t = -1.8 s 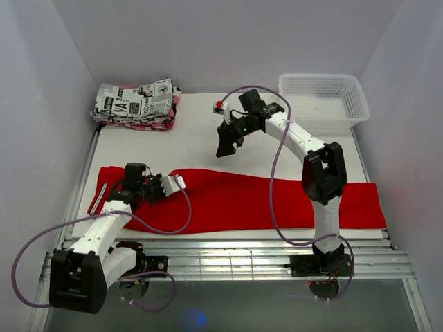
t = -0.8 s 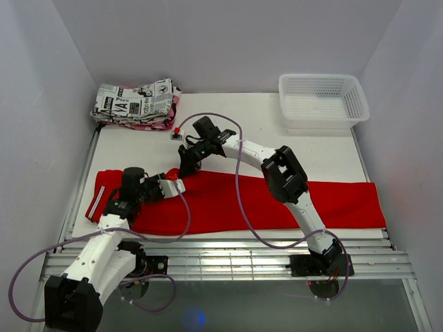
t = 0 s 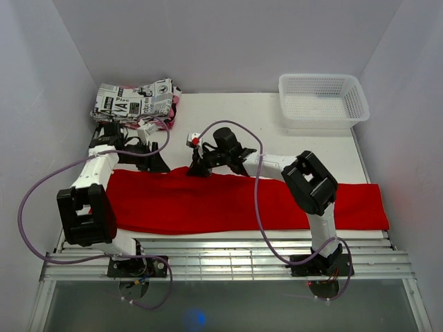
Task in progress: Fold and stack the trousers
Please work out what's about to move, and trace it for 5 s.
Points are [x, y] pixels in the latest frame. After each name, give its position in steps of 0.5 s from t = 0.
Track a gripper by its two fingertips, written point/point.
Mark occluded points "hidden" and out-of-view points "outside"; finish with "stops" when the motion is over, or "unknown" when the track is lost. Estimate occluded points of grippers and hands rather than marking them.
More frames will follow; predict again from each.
red trousers: [223, 203] [223, 203] [222, 202] [220, 198] [217, 192] [217, 190] [218, 190] [219, 190] [219, 190] [211, 186] [205, 183]
robot's left gripper: [165, 168]/[171, 170] [171, 169]/[177, 168] [180, 168]/[180, 168] [175, 159]/[175, 159] [168, 142]/[174, 144] [129, 155]/[139, 155] [112, 202]/[122, 199] [134, 154]/[153, 159] [137, 174]/[156, 173] [116, 184]/[133, 178] [114, 184]/[131, 179]
robot's right gripper: [186, 173]/[186, 173] [186, 174]/[186, 174] [187, 178]/[187, 172] [219, 177]/[220, 171] [238, 196]/[239, 195] [242, 196]/[244, 193] [265, 175]/[273, 167] [329, 174]/[350, 166] [337, 210]/[350, 209] [319, 196]/[332, 193] [342, 186]/[356, 186]

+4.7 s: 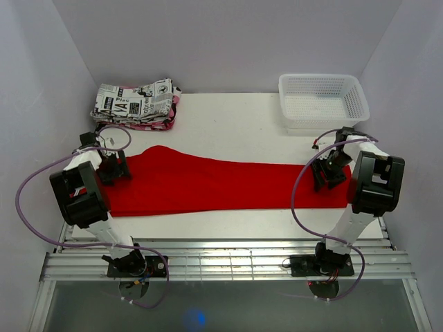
red trousers: [204, 183] [206, 183] [206, 183] [211, 182] [217, 183] [206, 182] [200, 182] [197, 182] stops
robot's left gripper: [113, 184]/[130, 178] [114, 184]/[131, 179] [114, 184]/[131, 178] [127, 180]/[145, 176] [125, 172]/[145, 169] [127, 186]/[146, 182] [127, 189]/[146, 185] [128, 189]/[147, 185] [128, 189]/[147, 185] [154, 162]/[169, 164] [197, 177]/[208, 177]
robot's right gripper: [316, 191]/[329, 189] [345, 187]/[360, 188] [342, 193]/[346, 194] [356, 185]/[356, 185] [353, 167]/[353, 167] [273, 156]/[273, 156] [233, 164]/[233, 164] [220, 172]/[220, 172] [208, 178]/[219, 177] [239, 160]/[251, 155] [275, 203]/[281, 201]

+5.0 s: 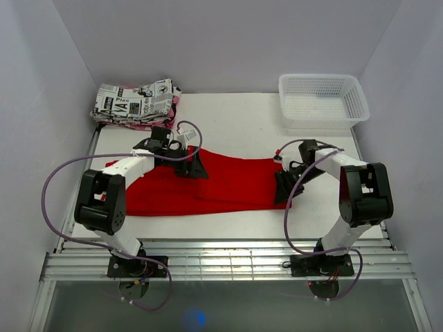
red trousers: [196, 183] [196, 183] [196, 183] [196, 183] [208, 181] [222, 179] [223, 178] [217, 179] [210, 181] [207, 182] [205, 182]
robot's left gripper: [197, 177]/[208, 177] [197, 177]/[210, 176] [125, 162]/[140, 157] [99, 187]/[115, 180] [109, 193]/[123, 186] [139, 187]/[151, 184] [161, 187]/[161, 186] [163, 186]/[163, 186] stops
robot's right gripper: [275, 203]/[281, 201] [289, 188]/[298, 186] [291, 186]/[303, 185] [287, 188]/[289, 188] [313, 183]/[313, 183] [310, 158]/[310, 158] [254, 161]/[254, 161] [210, 166]/[210, 166] [188, 168]/[188, 168] [175, 174]/[175, 174] [166, 181]/[166, 181]

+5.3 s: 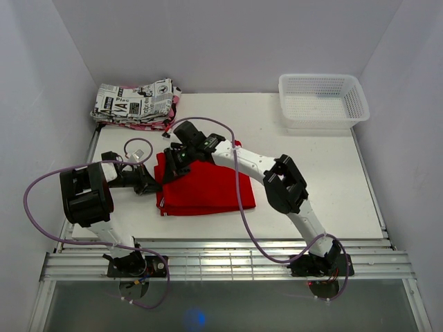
red trousers: [204, 182] [204, 182] [204, 182] [204, 183] [204, 181] [204, 176] [204, 167] stops
robot's left gripper: [164, 188]/[164, 188] [164, 189]/[164, 189] [154, 189]/[161, 183] [136, 161]/[143, 158] [169, 193]/[173, 192] [164, 174]/[169, 169] [166, 159]/[169, 156] [170, 184]/[173, 179] [168, 145]/[170, 142] [171, 148]/[174, 142] [162, 138]/[170, 131]
robot's right gripper: [162, 183]/[162, 183] [159, 187]/[159, 187] [153, 183]/[163, 182] [199, 137]/[207, 134] [216, 162]/[222, 158] [226, 159]/[234, 156] [223, 160]/[228, 156] [230, 189]/[235, 189] [229, 143]/[235, 138] [232, 140]/[239, 140] [238, 129]/[250, 125]

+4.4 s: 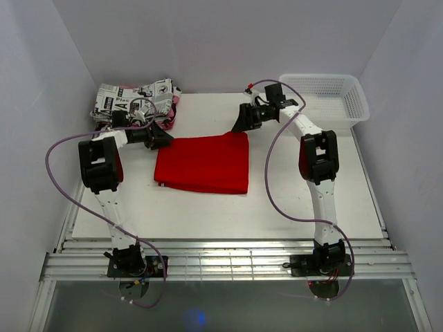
red trousers: [204, 164] [203, 164] [202, 164] [202, 165] [202, 165] [201, 165] [200, 168] [200, 170] [200, 171] [206, 169] [220, 163]
robot's left gripper: [170, 144]/[174, 139] [170, 147]/[174, 140] [107, 109]/[122, 105] [125, 172]/[134, 159] [139, 192]/[145, 175] [151, 195]/[156, 178] [157, 189]/[162, 171] [164, 180]/[167, 162] [167, 175]/[169, 166] [169, 171]/[171, 167] [190, 145]/[194, 144]
robot's right gripper: [231, 132]/[238, 131] [234, 135]/[244, 133] [211, 122]/[222, 101] [187, 191]/[189, 173] [184, 195]/[186, 179] [180, 183]/[180, 182] [176, 184]/[176, 184] [173, 183]/[174, 183] [173, 182]/[173, 181] [173, 182]/[174, 180] [212, 141]/[226, 132]

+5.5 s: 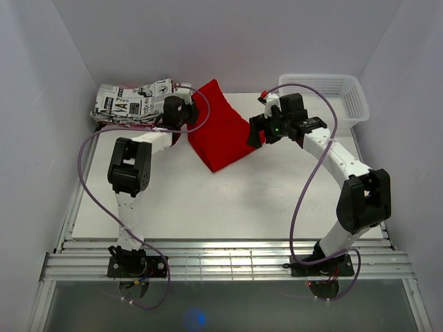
red trousers: [221, 129] [203, 94] [191, 82] [184, 76] [169, 82] [144, 85] [129, 88] [128, 96] [126, 98] [124, 98] [121, 99]
folded newspaper-print trousers: [135, 102] [135, 102] [135, 102] [135, 102] [132, 103] [127, 105] stops
robot's left gripper: [193, 110]/[198, 111] [181, 70]/[186, 71] [165, 60]/[170, 61] [159, 51]/[164, 51] [139, 66]/[144, 65] [96, 73]/[100, 70] [93, 79]/[97, 76] [89, 109]/[100, 101] [76, 105]/[93, 95] [110, 104]/[129, 107] [146, 114]/[161, 119]

